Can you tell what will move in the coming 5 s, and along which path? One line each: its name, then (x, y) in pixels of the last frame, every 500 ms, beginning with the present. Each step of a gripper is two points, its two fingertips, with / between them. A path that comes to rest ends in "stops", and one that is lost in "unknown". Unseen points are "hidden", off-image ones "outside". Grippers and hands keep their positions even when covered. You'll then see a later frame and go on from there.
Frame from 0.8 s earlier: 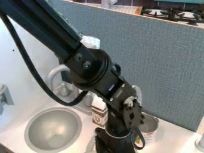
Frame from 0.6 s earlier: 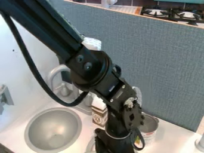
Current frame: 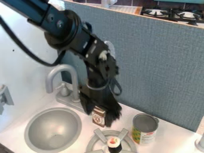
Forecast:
brown and white milk carton: (101, 111) (101, 111) (101, 111) (101, 111) (101, 111) (101, 111) (101, 112) (102, 112) (100, 112) (120, 134) hidden
black robot gripper: (88, 114)/(108, 126) (88, 102)/(107, 110) (91, 100)/(109, 107) (93, 98)/(111, 104) (92, 98)/(110, 104) (90, 97)/(108, 103) (90, 101)/(107, 106) (91, 105)/(107, 110) (90, 105)/(108, 113) (110, 124)/(130, 136) outside

